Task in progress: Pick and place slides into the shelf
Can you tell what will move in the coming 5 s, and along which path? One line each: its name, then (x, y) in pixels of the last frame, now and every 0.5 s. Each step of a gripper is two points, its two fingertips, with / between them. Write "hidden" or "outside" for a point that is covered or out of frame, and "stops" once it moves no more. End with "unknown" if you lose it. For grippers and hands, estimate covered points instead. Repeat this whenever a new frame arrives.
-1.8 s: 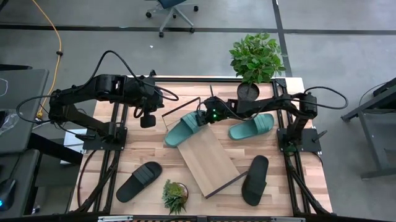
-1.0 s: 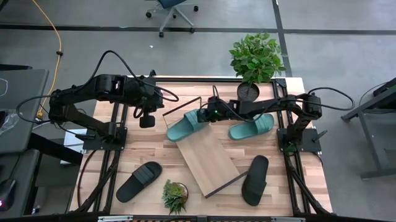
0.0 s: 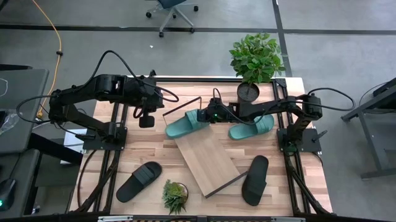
robot's right gripper: (201, 115)/(201, 115) (202, 114)/(202, 114) (203, 115)/(206, 115) (203, 114)/(209, 114) (219, 113)/(225, 112) (241, 123)/(245, 123) (253, 117)/(257, 118) (255, 120)/(259, 120) (255, 118)/(260, 119) (262, 121)/(267, 121) (263, 115)/(268, 115)

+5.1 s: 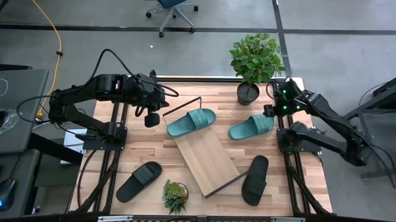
robot's right gripper: (263, 114)/(268, 114) (261, 118)/(265, 118) (264, 115)/(268, 116) (263, 116)/(267, 117) (263, 118)/(267, 119) (262, 120)/(266, 121) (260, 120)/(264, 121) (262, 120)/(262, 120) stops

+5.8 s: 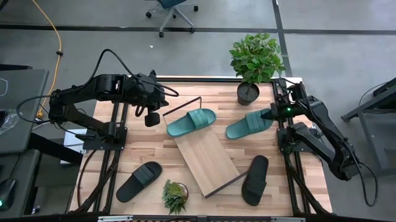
robot's right gripper: (261, 117)/(261, 117) (260, 112)/(260, 112) (261, 108)/(261, 108) (266, 108)/(266, 108) (266, 111)/(269, 112) (266, 114)/(270, 115) (267, 115)/(272, 116) (266, 115)/(271, 116) (262, 115)/(266, 116) (259, 116)/(262, 117) (257, 116)/(260, 118)

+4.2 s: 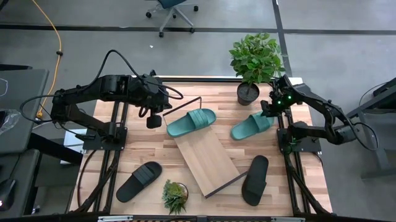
teal slide sandal: (252, 125) (249, 126) (248, 127) (246, 128) (246, 128) (246, 128) (246, 128) (245, 129) (243, 130) stops
robot's right gripper: (261, 116)/(265, 117) (259, 116)/(263, 117) (256, 116)/(260, 118) (257, 115)/(260, 116) (257, 115)/(261, 116) (256, 117)/(260, 118) (256, 118)/(260, 119) (254, 119)/(258, 120) (252, 120)/(255, 121) (250, 124)/(254, 125) (252, 125)/(253, 125)

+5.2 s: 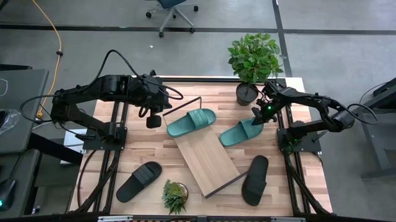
teal slide sandal: (241, 132) (241, 132) (243, 132) (245, 131) (247, 127) (247, 124) (247, 121) (245, 119) (241, 120) (235, 122) (229, 126)
robot's right gripper: (252, 125)/(253, 125) (252, 125)/(252, 125) (255, 125)/(255, 125) (256, 124)/(256, 124) (258, 122)/(258, 122) (260, 118)/(260, 118) (260, 116)/(260, 116) (259, 114)/(259, 114) (256, 110)/(256, 110) (247, 115)/(247, 115) (239, 121)/(239, 121)

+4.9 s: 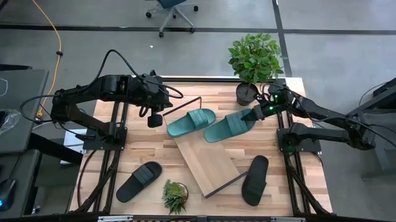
teal slide sandal: (230, 125) (222, 129) (214, 132) (208, 135) (204, 136) (202, 137) (200, 138) stops
robot's right gripper: (241, 120)/(241, 120) (232, 123)/(232, 123) (224, 127)/(224, 127) (217, 130)/(217, 130) (214, 131)/(214, 131) (212, 133)/(212, 133) (212, 132)/(212, 132) (211, 132)/(211, 132) (209, 130)/(209, 130) stops

